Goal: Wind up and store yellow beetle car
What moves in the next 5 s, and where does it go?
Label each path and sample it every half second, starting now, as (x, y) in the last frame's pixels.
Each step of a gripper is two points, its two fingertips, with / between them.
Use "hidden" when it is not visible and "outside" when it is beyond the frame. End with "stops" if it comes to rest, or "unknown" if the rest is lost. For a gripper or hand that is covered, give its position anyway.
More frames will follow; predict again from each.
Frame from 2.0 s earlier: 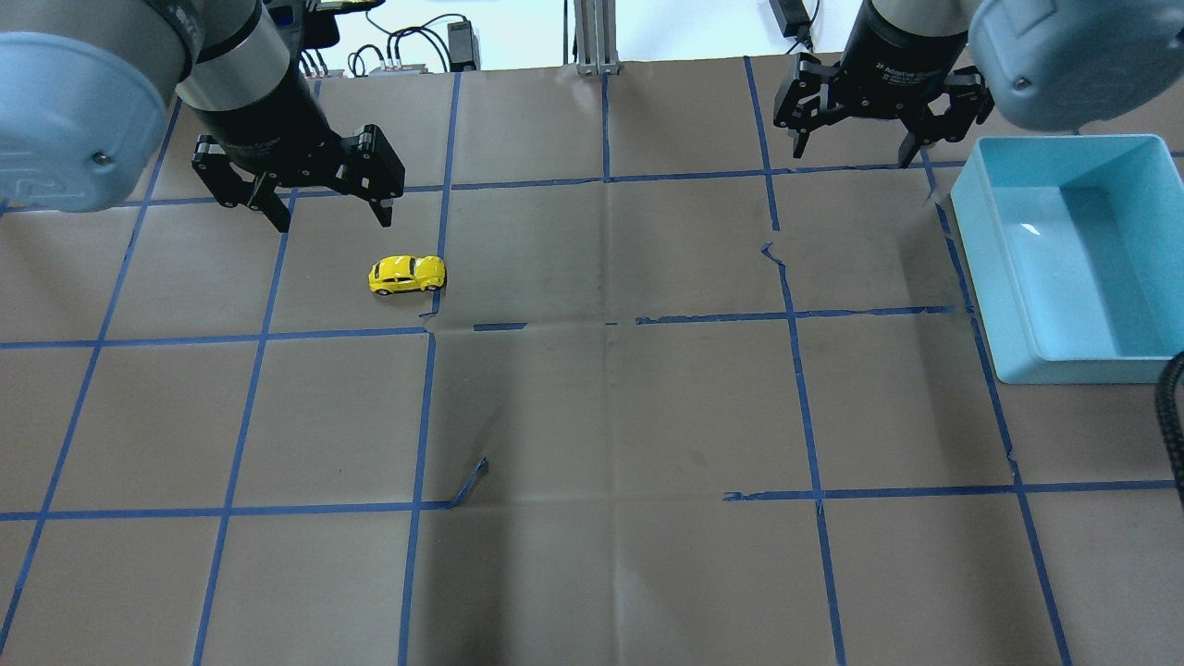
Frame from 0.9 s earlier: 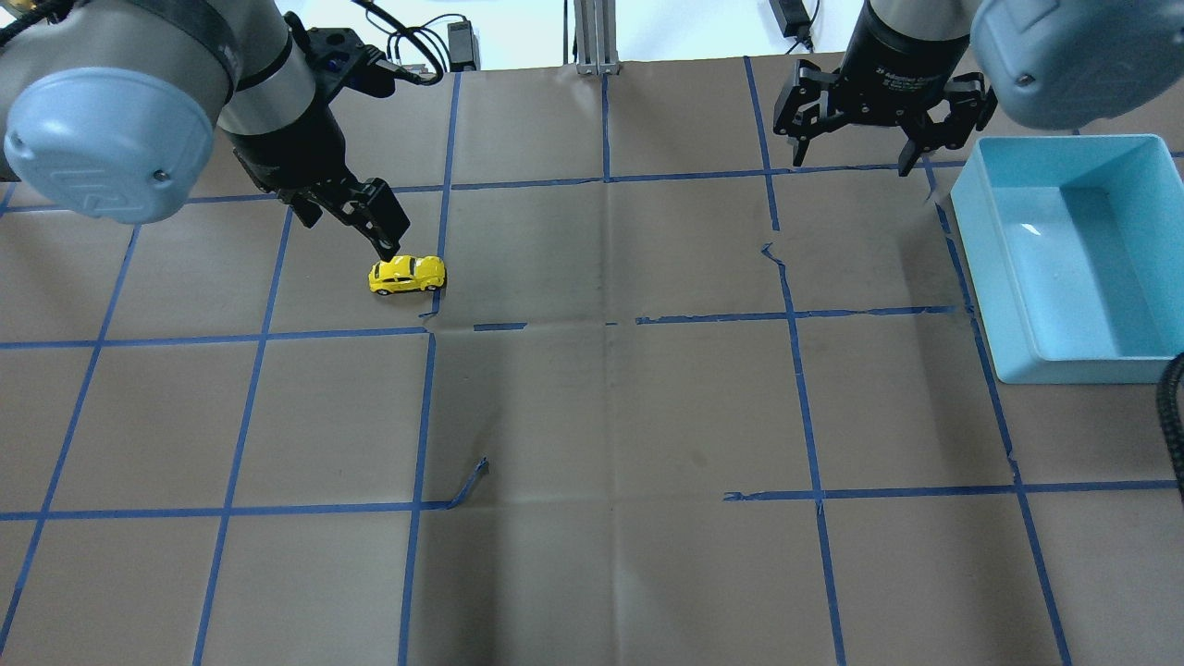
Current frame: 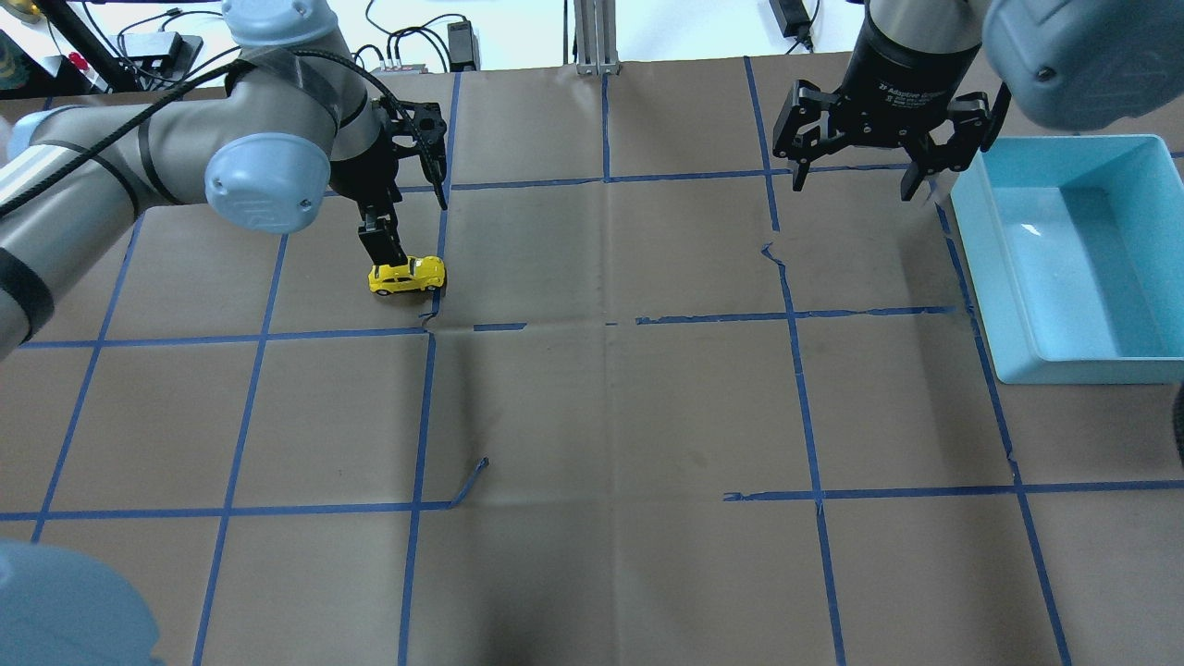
yellow beetle toy car: (407, 276) (407, 276) (407, 276) (407, 275) (407, 272) (409, 270) (425, 269) (434, 270) (428, 270) (414, 270) (409, 271)
robot's left gripper: (394, 204)/(399, 262) (402, 210)/(398, 265) (403, 228)/(398, 279) (403, 241)/(399, 289) (404, 253)/(401, 285) (407, 253)/(405, 276) (431, 249)/(429, 272) (428, 254)/(426, 277) (423, 254)/(421, 277) (409, 253)/(407, 276) (404, 253)/(402, 276)
robot's right gripper: (802, 184)/(900, 193) (799, 181)/(897, 190) (797, 175)/(895, 184) (797, 172)/(895, 182) (797, 170)/(895, 180) (796, 163)/(893, 173) (801, 146)/(899, 156) stops

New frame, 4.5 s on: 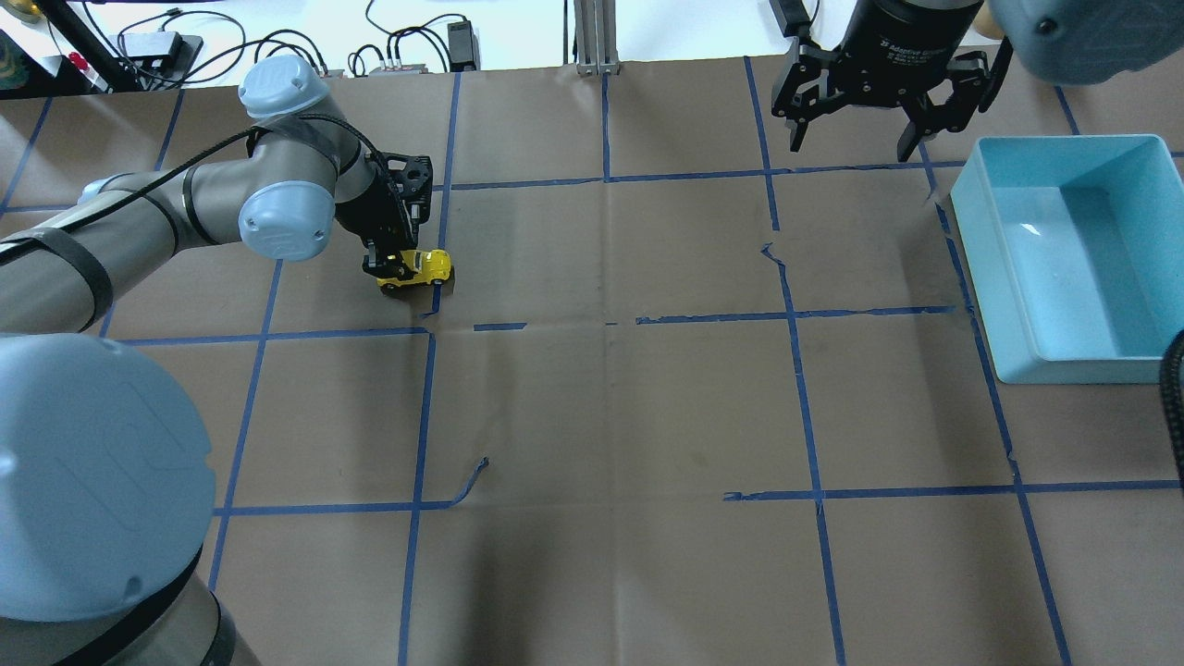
yellow beetle toy car: (414, 270) (409, 271) (404, 272) (398, 272) (390, 273) (382, 274) (374, 274) (366, 275) (358, 276) (351, 276) (346, 276)
robot's left gripper: (410, 253)/(408, 276) (405, 253)/(402, 276) (403, 253)/(399, 276) (394, 257)/(391, 280) (387, 259)/(384, 282) (379, 259)/(376, 282) (372, 258)/(368, 281) (362, 258)/(358, 281) (358, 258)/(354, 281) (348, 259)/(343, 282) (341, 259)/(336, 282)

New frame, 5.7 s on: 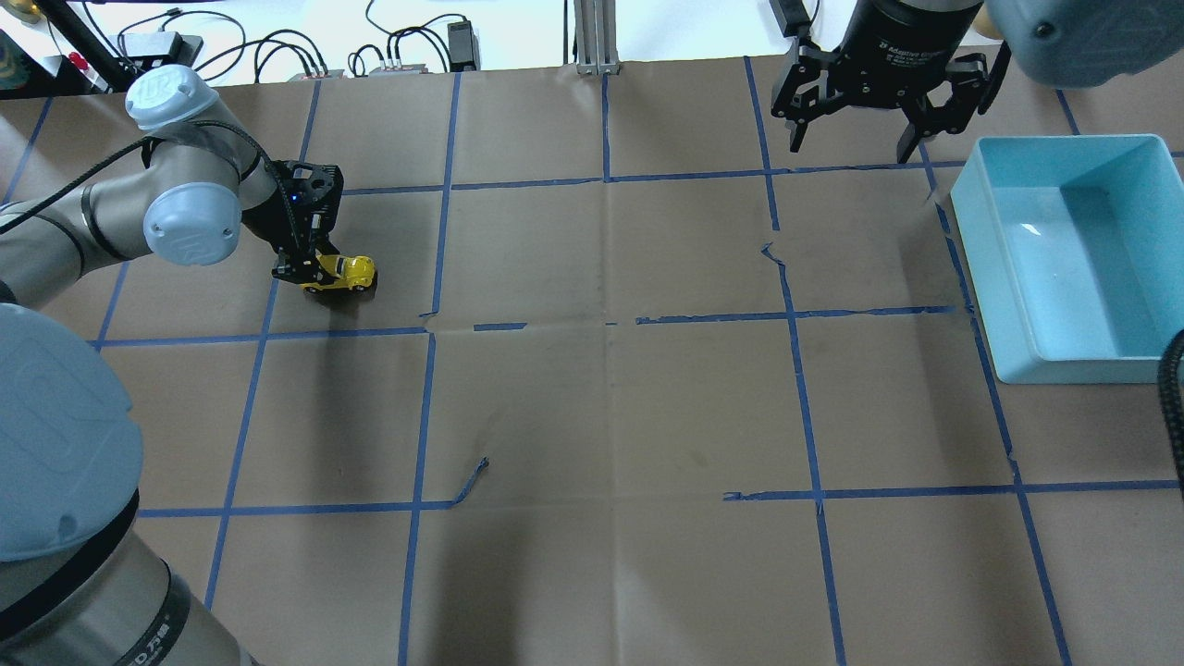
yellow beetle toy car: (339, 276) (332, 277) (328, 279) (318, 280) (308, 281) (301, 281) (294, 281) (288, 281) (280, 283) (330, 280) (409, 276)
robot's left gripper: (334, 258)/(330, 281) (328, 264)/(323, 287) (325, 265)/(320, 288) (311, 265)/(305, 289) (303, 267)/(297, 290) (300, 266)/(294, 290) (288, 267)/(282, 290) (285, 266)/(280, 290) (276, 268)/(271, 291) (273, 267)/(268, 291) (266, 235)/(261, 287)

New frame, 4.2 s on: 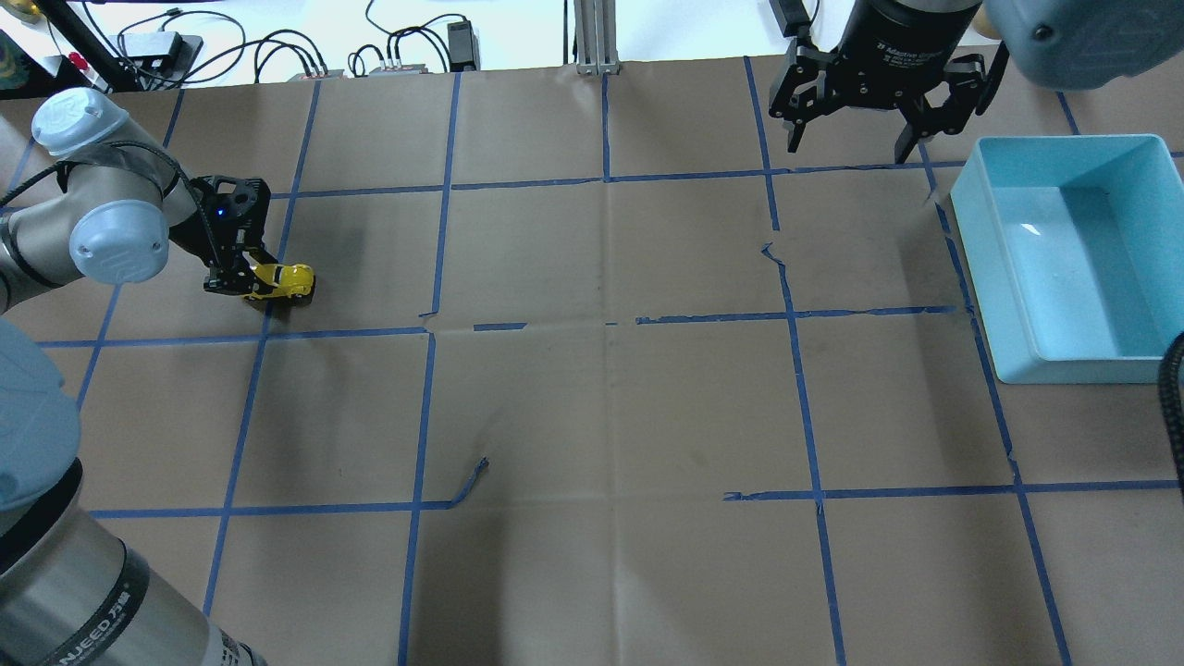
yellow beetle toy car: (278, 283) (356, 279) (435, 274) (522, 269) (669, 257) (731, 251) stops
robot's left gripper: (274, 268)/(270, 292) (272, 262)/(267, 292) (273, 225)/(275, 278) (308, 204)/(350, 251) (282, 222)/(364, 233) (261, 252)/(353, 250) (251, 262)/(346, 257) stops
robot's right gripper: (797, 145)/(894, 156) (797, 145)/(894, 156) (797, 145)/(894, 156) (795, 137)/(893, 148) (795, 145)/(891, 153) (792, 177)/(879, 157) (784, 193)/(833, 145) (801, 194)/(809, 131) (768, 212)/(761, 155) (751, 246)/(741, 195) (745, 273)/(735, 223)

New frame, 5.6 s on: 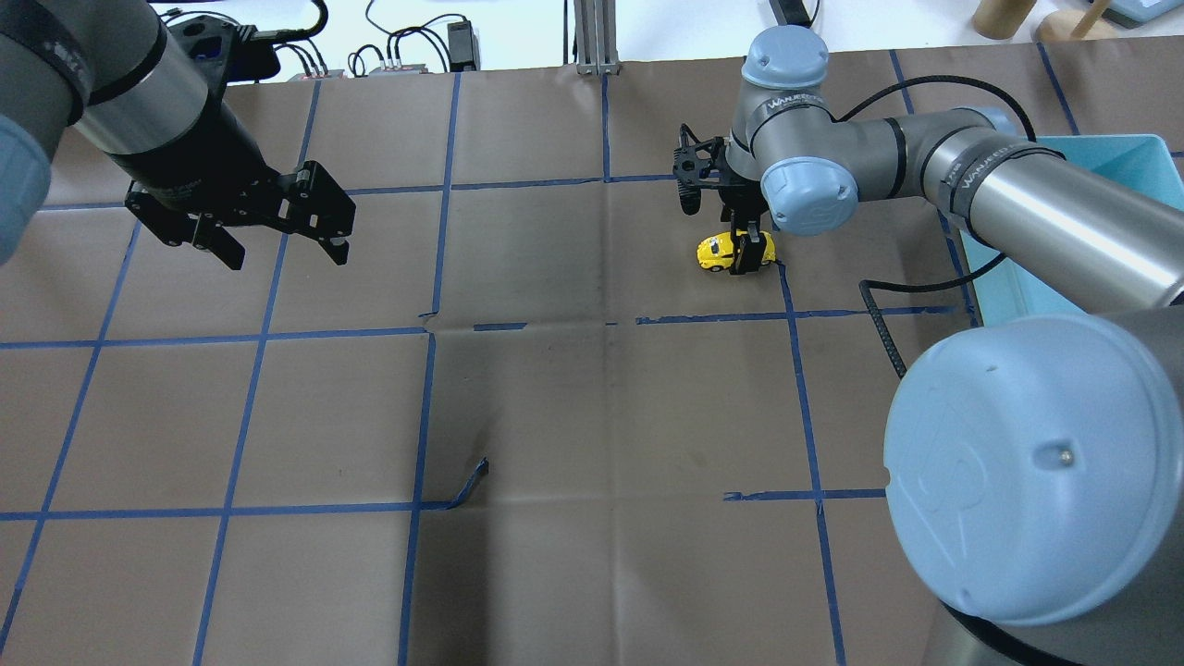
yellow beetle toy car: (736, 252) (758, 219) (780, 187) (871, 149) (984, 143) (1071, 172) (1079, 220) (1069, 260) (1045, 281) stops
robot's right gripper: (739, 271)/(731, 221) (743, 252)/(739, 223) (762, 210)/(759, 185) (869, 152)/(877, 127) (977, 140)/(998, 122) (1063, 158)/(1096, 154) (1076, 204)/(1109, 207) (1065, 245)/(1096, 248) (1055, 250)/(1119, 250) (1094, 195)/(1169, 197) (1097, 67)/outside

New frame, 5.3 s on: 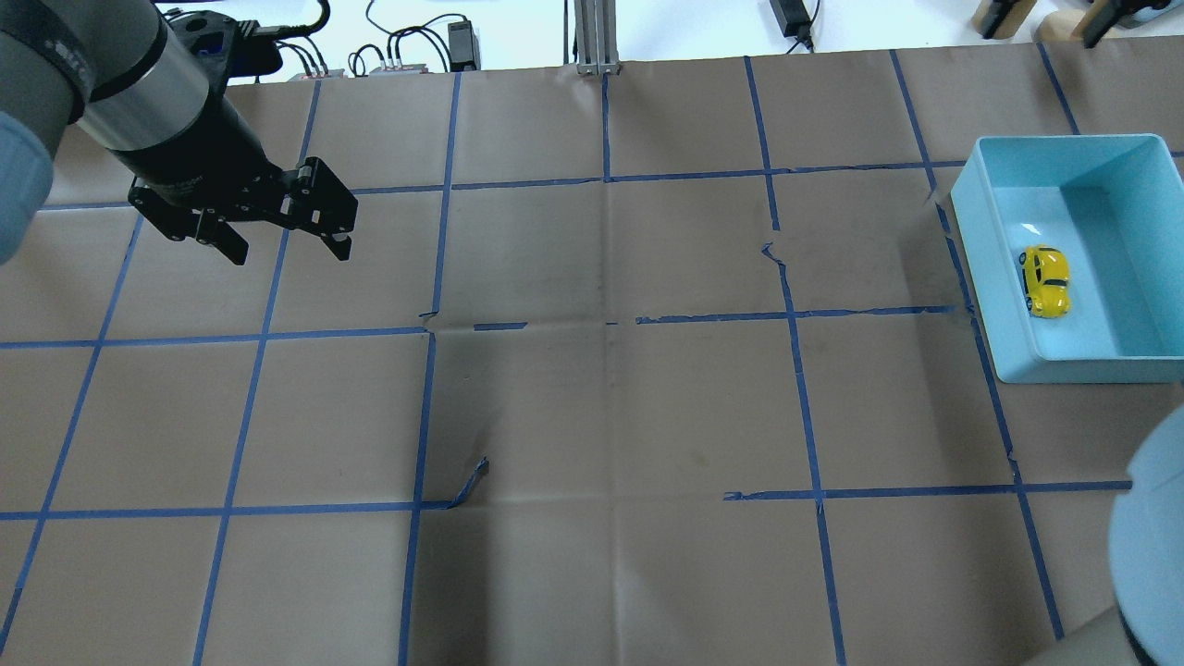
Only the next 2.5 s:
robot's right gripper: (987, 32)/(1081, 40) (835, 65)/(928, 68) (821, 128)/(916, 127) (828, 158)/(927, 157) (826, 184)/(925, 182) (824, 176)/(923, 175)

